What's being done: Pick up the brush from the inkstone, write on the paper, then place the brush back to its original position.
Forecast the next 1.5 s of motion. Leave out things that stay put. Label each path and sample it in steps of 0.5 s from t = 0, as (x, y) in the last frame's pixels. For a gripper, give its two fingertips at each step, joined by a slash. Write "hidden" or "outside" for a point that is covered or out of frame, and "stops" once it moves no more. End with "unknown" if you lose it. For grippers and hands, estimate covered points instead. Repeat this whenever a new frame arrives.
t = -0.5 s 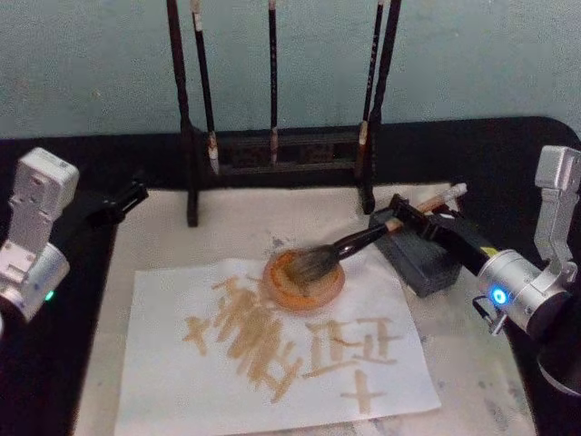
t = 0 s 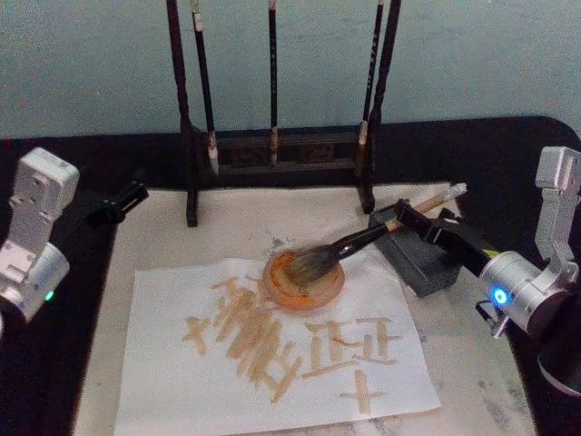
robot's right gripper: (402, 209)/(444, 217) (405, 211)/(450, 218) (394, 213)/(446, 205) (379, 210)/(434, 190)

